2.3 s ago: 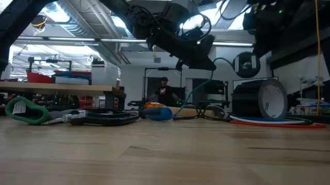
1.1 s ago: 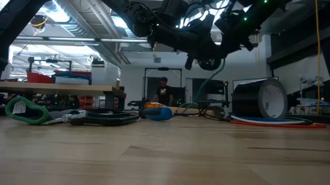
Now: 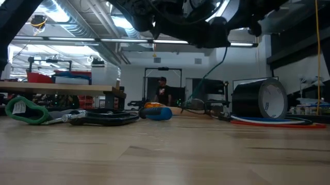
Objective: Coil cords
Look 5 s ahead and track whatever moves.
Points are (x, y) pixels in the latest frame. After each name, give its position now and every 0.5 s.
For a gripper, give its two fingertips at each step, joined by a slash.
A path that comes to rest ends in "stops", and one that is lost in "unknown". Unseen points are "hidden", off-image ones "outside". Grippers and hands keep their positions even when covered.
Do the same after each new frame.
black cord spool: (218, 31) (224, 18) (225, 17) (225, 16) (225, 12) (226, 8) (226, 3) (226, 1) hidden hidden (239, 13)
green cord: (206, 76) (206, 67) (207, 65) (210, 63) (233, 46) (241, 52) (244, 47) (245, 43) (245, 41) (241, 44) (224, 63)
robot's left gripper: (229, 46)/(230, 46) (235, 37)/(236, 37) (236, 35)/(237, 35) (236, 34)/(237, 34) (234, 42)/(237, 40) (235, 40)/(240, 37) (237, 38)/(242, 36) (238, 36)/(243, 34) (241, 34)/(246, 31) (242, 36)/(243, 36) (224, 68)/(224, 68)
robot's right gripper: (223, 29)/(224, 29) (231, 18)/(231, 18) (231, 17)/(231, 17) (231, 17)/(231, 17) (230, 13)/(230, 13) (230, 11)/(230, 11) (231, 3)/(231, 3) outside outside outside (243, 12)/(243, 12)

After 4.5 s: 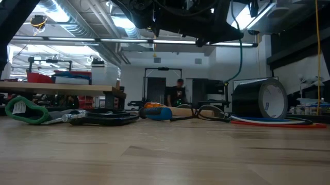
black cord spool: hidden (239, 13) (253, 35) (245, 54) (237, 68) (230, 65) (228, 65) (219, 65) (224, 68) (208, 55) (206, 53)
green cord: (241, 45) (223, 65) (212, 79) (213, 78) (206, 79) (187, 81) (200, 76) (207, 69) (213, 67) (220, 65) (223, 62)
robot's left gripper: (242, 37)/(242, 37) (223, 69)/(223, 69) (212, 78)/(212, 78) (218, 68)/(218, 68) (209, 72)/(209, 72) (190, 78)/(190, 78) (204, 67)/(204, 67) (216, 55)/(216, 55) (217, 55)/(217, 55) (223, 48)/(223, 48) (225, 46)/(226, 45)
robot's right gripper: outside (244, 14)/(244, 14) (259, 34)/(259, 34) (248, 55)/(248, 55) (241, 67)/(241, 67) (235, 64)/(235, 64) (233, 63)/(233, 63) (224, 63)/(224, 63) (228, 66)/(229, 66) (213, 54)/(213, 54) (212, 52)/(212, 52)

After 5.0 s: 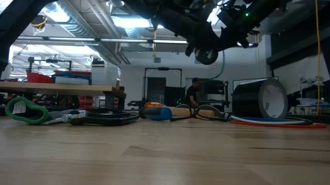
black cord spool: (206, 53) (210, 42) (215, 29) hidden hidden hidden hidden hidden hidden hidden hidden
green cord: (223, 62) (226, 43) (229, 27) hidden hidden hidden hidden hidden hidden hidden hidden
robot's left gripper: (225, 46)/(226, 45) (226, 46)/(230, 44) (230, 44)/(234, 41) (237, 19)/(242, 14) outside outside outside outside outside outside (244, 11)/(244, 11)
robot's right gripper: (212, 52)/(212, 52) (214, 44)/(214, 44) (224, 30)/(224, 30) (233, 2)/(233, 2) outside outside outside outside outside outside outside

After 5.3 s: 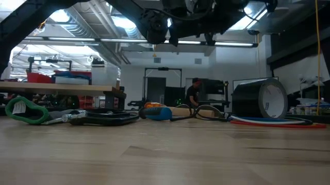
black cord spool: (236, 2) (241, 1) (245, 1) (249, 1) hidden hidden hidden hidden hidden hidden (240, 8)
green cord: (253, 17) (263, 27) (273, 37) (281, 43) (279, 36) (276, 30) (266, 33) (252, 42) (248, 47) (253, 46) (257, 45)
robot's left gripper: (246, 14)/(246, 14) (247, 37)/(247, 37) (251, 26)/(251, 26) (258, 18)/(262, 10) (259, 17)/(266, 9) (260, 15)/(266, 7) (263, 17)/(264, 15) (255, 36)/(255, 36) (252, 29)/(252, 29) (258, 27)/(258, 27) (259, 27)/(259, 27)
robot's right gripper: outside (254, 3)/(254, 3) outside outside outside outside outside outside outside outside (220, 12)/(220, 12)

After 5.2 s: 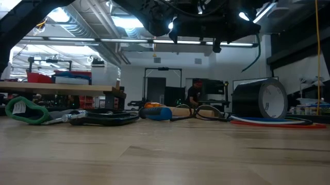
black cord spool: (240, 8) (232, 25) (230, 34) (229, 36) (225, 35) (221, 34) (225, 23) (228, 12) (245, 5) (255, 6) (256, 23)
green cord: (259, 45) (255, 44) (252, 41) (250, 41) (249, 41) (249, 42) (244, 45) (239, 48) (237, 48) (235, 49) (232, 50)
robot's left gripper: (259, 27)/(259, 27) (257, 26)/(257, 26) (250, 23)/(250, 23) (250, 24)/(250, 24) (249, 31)/(249, 31) (249, 31)/(249, 31) (245, 34)/(245, 34) (243, 34)/(243, 34) (240, 42)/(240, 42) (237, 47)/(237, 47) (229, 46)/(229, 46)
robot's right gripper: (221, 11)/(221, 11) (234, 26)/(234, 26) (237, 37)/(237, 37) (234, 35)/(234, 35) (228, 38)/(228, 38) (226, 34)/(226, 34) (224, 28)/(224, 28) (234, 13)/(234, 13) outside outside (279, 13)/(279, 13)

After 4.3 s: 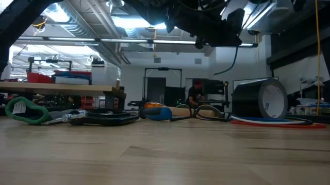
black cord spool: (255, 0) (256, 16) (256, 32) (256, 48) (250, 57) (241, 68) (220, 51) (219, 39) (219, 28) (218, 21) (218, 13)
green cord: (237, 48) (233, 50) (230, 51) (227, 53) (223, 58) (229, 59) (230, 62) (231, 55) (231, 48) (231, 45) (231, 42)
robot's left gripper: (239, 44)/(239, 44) (232, 48)/(232, 48) (231, 36)/(231, 36) (229, 46)/(229, 46) (226, 51)/(226, 51) (232, 47)/(232, 47) (234, 45)/(234, 45) (234, 46)/(235, 45) (238, 42)/(238, 42) (241, 30)/(241, 30) (237, 38)/(237, 38)
robot's right gripper: outside (276, 9)/(276, 9) (274, 28)/(274, 28) (262, 48)/(262, 48) (255, 55)/(255, 55) (246, 65)/(246, 65) (226, 51)/(226, 51) (228, 41)/(228, 41) (234, 30)/(234, 30) (227, 18)/(227, 19) (222, 11)/(222, 11)

